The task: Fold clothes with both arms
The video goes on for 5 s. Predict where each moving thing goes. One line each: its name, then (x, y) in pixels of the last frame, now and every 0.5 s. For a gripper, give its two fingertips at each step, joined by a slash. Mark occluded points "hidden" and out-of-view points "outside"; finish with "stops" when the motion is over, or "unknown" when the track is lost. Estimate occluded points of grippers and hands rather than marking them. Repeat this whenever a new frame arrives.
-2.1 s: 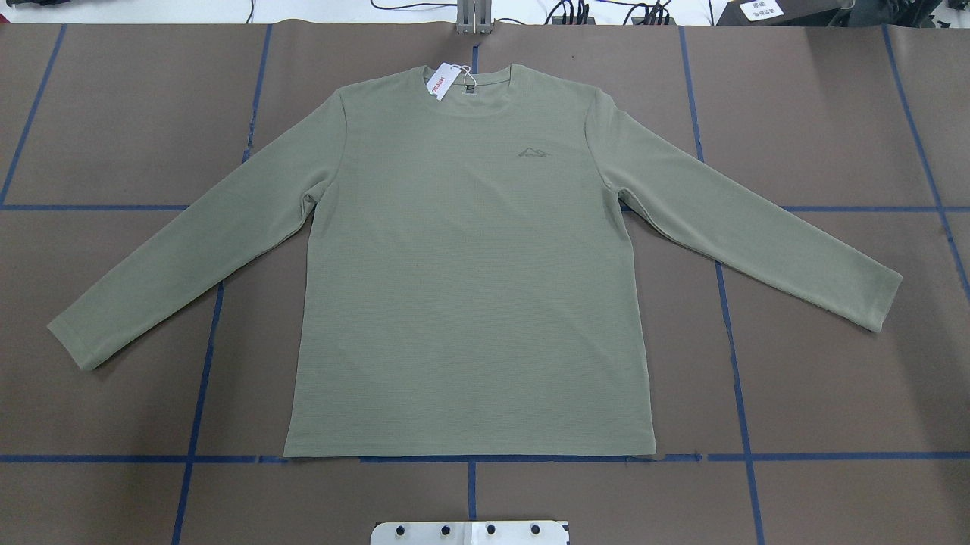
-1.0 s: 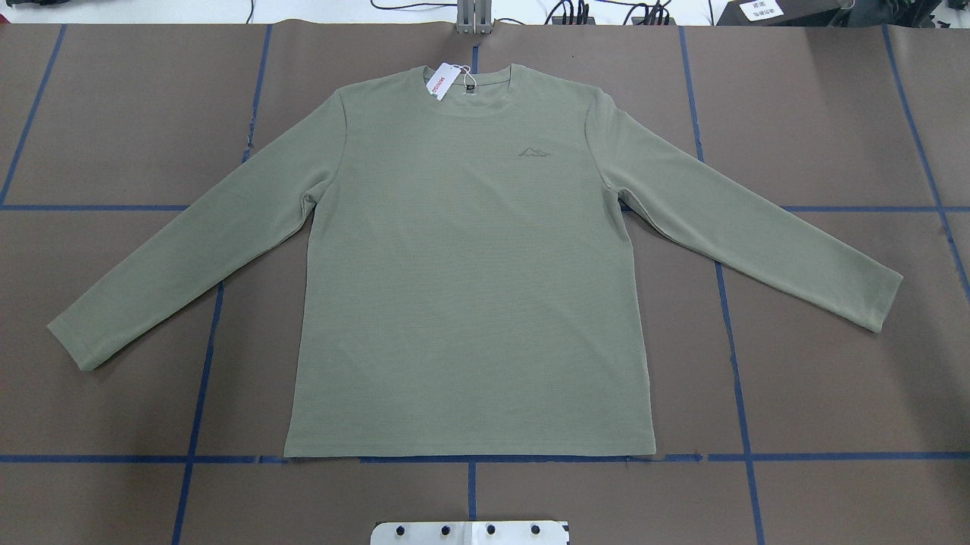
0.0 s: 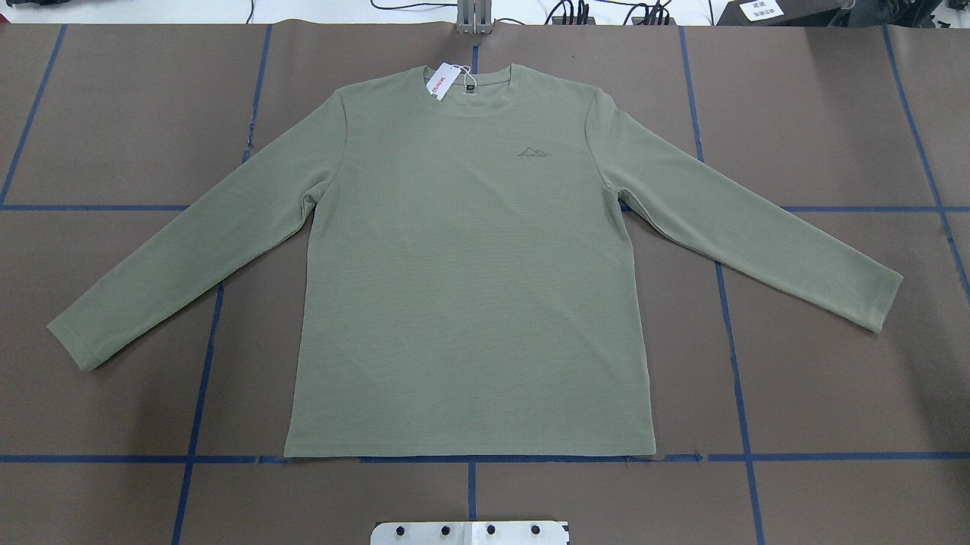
robot's right gripper: outside (915, 236)/(964, 238) (880, 260)/(922, 261) (876, 272)/(913, 273) (875, 273)/(910, 273) (867, 267)/(901, 268) (867, 268)/(901, 269) (869, 271)/(901, 271) (873, 271)/(891, 271) (870, 258)/(871, 258) (851, 222)/(852, 222)

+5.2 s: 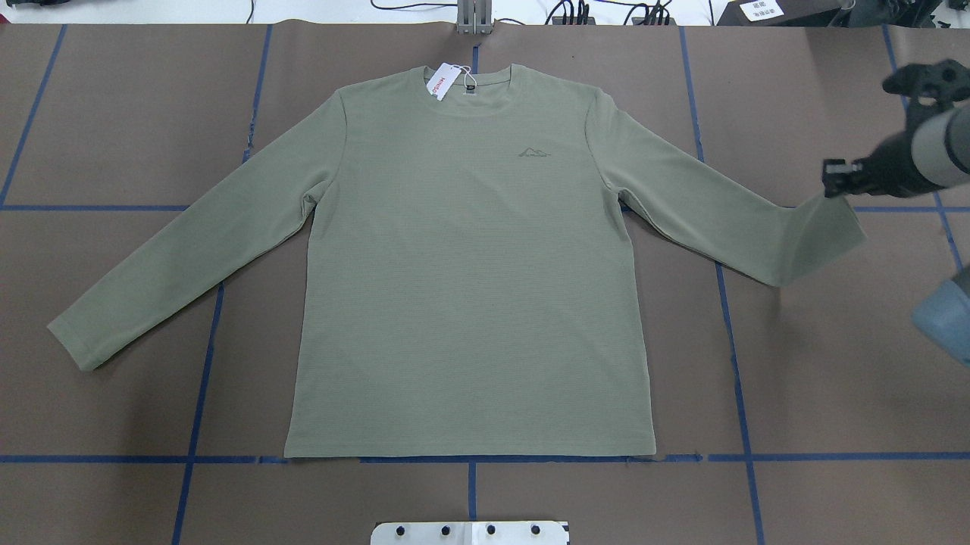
green long-sleeve shirt: (468, 260) (452, 260) (444, 263) stops
robot's left gripper: outside outside outside outside outside outside outside outside outside/(23, 289) (55, 311)/(95, 348) (70, 335)/(107, 370)
robot's right gripper: (828, 194)/(829, 194) (678, 105)/(679, 105) (476, 60)/(477, 61) (397, 119)/(398, 119) (372, 131)/(374, 132) (340, 118)/(374, 132) (365, 83)/(423, 104) (510, 58)/(573, 64) (718, 77)/(782, 72) (842, 129)/(905, 121) (856, 139)/(920, 130)

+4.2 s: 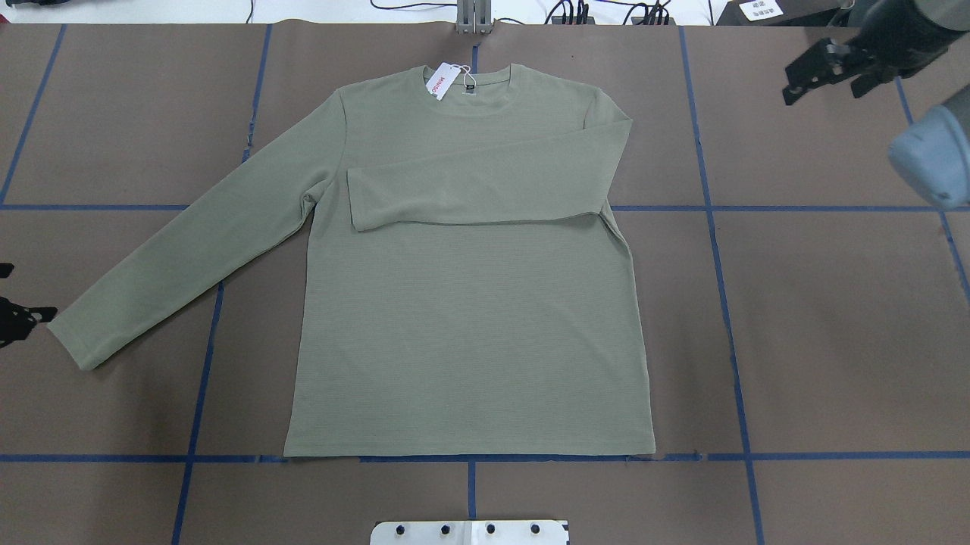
green long-sleeve shirt: (441, 263) (441, 263) (441, 263) (441, 263) (441, 263) (442, 263) (450, 261) (460, 261) (466, 262) stops
robot's left gripper: (13, 273)/(52, 313) (66, 325)/(106, 362) (72, 338)/(106, 370) (75, 343)/(106, 373) (78, 349)/(99, 370) (89, 345)/(90, 346) (114, 247)/(116, 248) (224, 134)/(226, 135) (352, 72)/(354, 73) (476, 93)/(477, 93) (542, 156)/(543, 157)
robot's right gripper: (785, 99)/(848, 92) (853, 137)/(916, 128) (856, 139)/(920, 130) (857, 138)/(921, 129) (856, 138)/(920, 129) (861, 142)/(925, 133) (892, 157)/(958, 151) stops

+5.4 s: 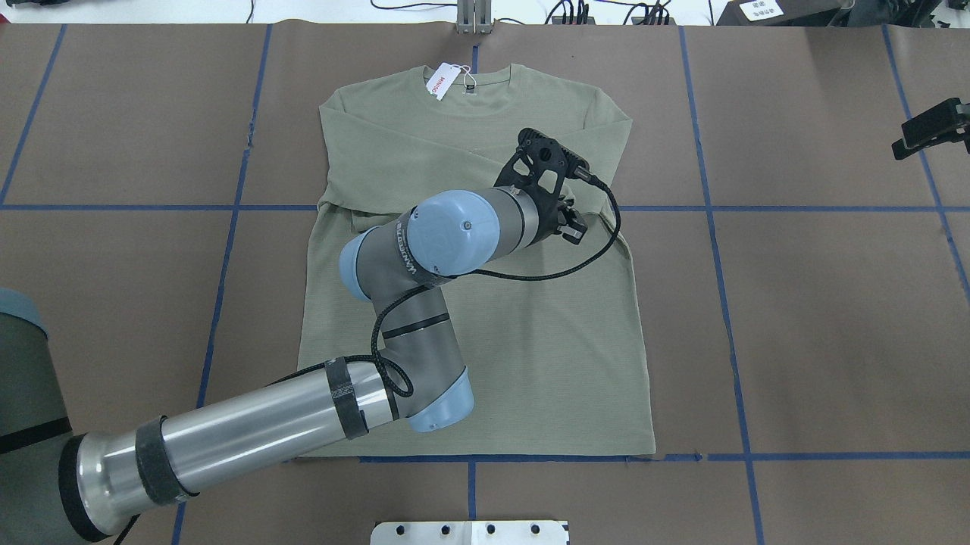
robot's left gripper: (566, 200)/(568, 202) (549, 191)/(592, 215) (456, 153)/(503, 177) (306, 118)/(347, 147) (251, 115)/(288, 147) (250, 117)/(286, 149) stops
robot's right gripper: (898, 152)/(964, 147) (885, 147)/(949, 140) (744, 133)/(804, 126) (599, 147)/(659, 141) (519, 170)/(570, 163) (499, 194)/(540, 187) (507, 205)/(541, 197) (510, 206)/(536, 200) (523, 204)/(523, 204) (558, 189)/(558, 189) (606, 177)/(606, 177)

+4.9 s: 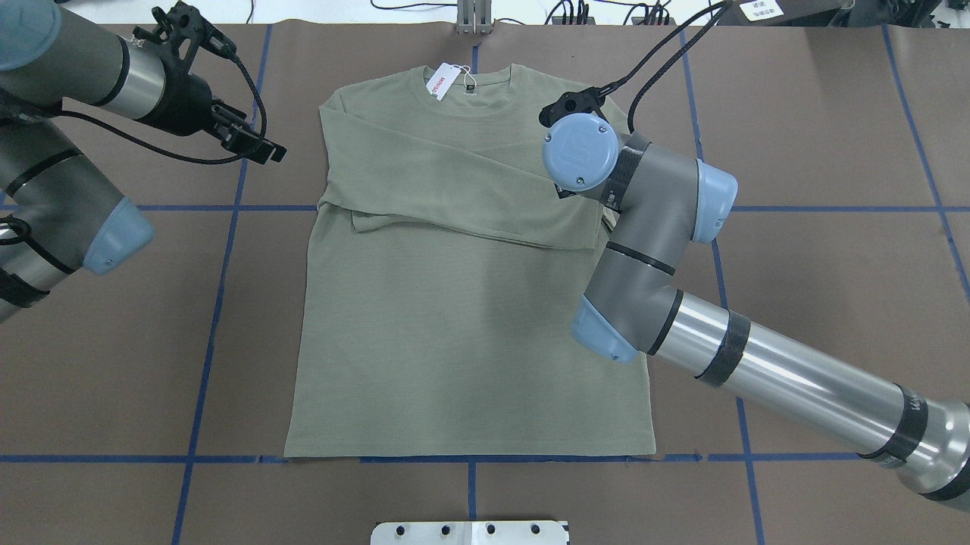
robot's left gripper: (246, 122)/(283, 154) (248, 120)/(284, 153) (248, 144)/(291, 166) (264, 261)/(315, 266) (280, 384)/(326, 379) (280, 433)/(324, 429) (283, 438)/(322, 435) (300, 441)/(314, 440) (311, 440)/(313, 440) (320, 439)/(322, 439) (320, 439)/(322, 439)
robot's right gripper: (601, 180)/(601, 180) (595, 174)/(608, 170) (562, 197)/(613, 195) (597, 289)/(655, 303) (607, 361)/(663, 381) (610, 369)/(666, 387) (610, 369)/(666, 388) (610, 370)/(666, 388) (622, 397)/(669, 417) (629, 435)/(670, 454) (631, 435)/(672, 452)

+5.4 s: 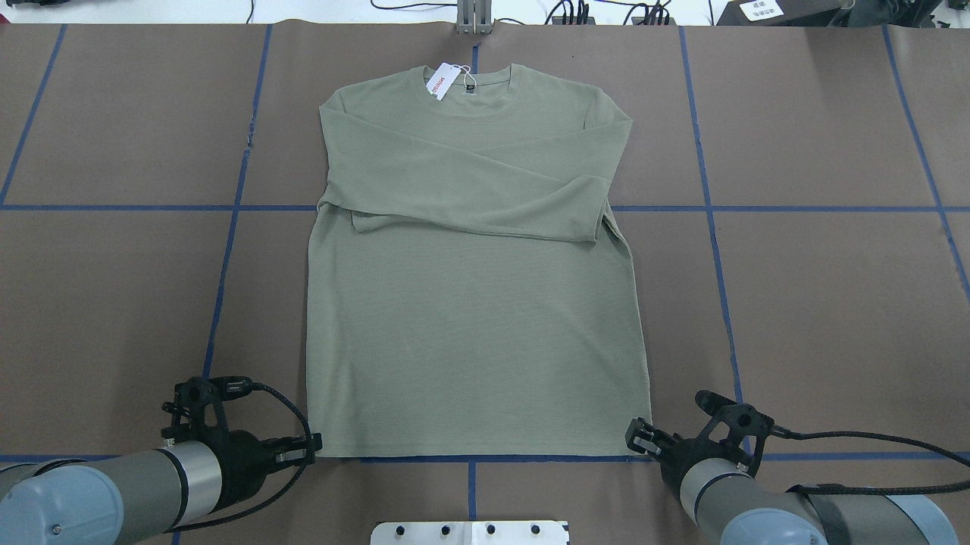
green long-sleeve shirt: (476, 263) (476, 263) (476, 263) (476, 263) (476, 268) (477, 318) (471, 334) (465, 284) (462, 266) (462, 259) (462, 254)
robot's left gripper: (319, 439)/(321, 439) (320, 440)/(322, 439) (320, 439)/(322, 439) (320, 439)/(322, 439) (322, 440)/(324, 440) (293, 484)/(295, 484) (272, 451)/(274, 451) (281, 274)/(284, 274) (279, 176)/(281, 176) (296, 164)/(298, 165) (296, 170)/(298, 171)
robot's right gripper: (637, 424)/(672, 439) (639, 423)/(665, 434) (635, 426)/(661, 437) (637, 426)/(638, 427) (652, 419)/(652, 419) (697, 447)/(699, 447) (698, 409)/(700, 409) (640, 281)/(641, 282) (613, 190)/(614, 190) (599, 146)/(600, 146) (613, 135)/(613, 135)

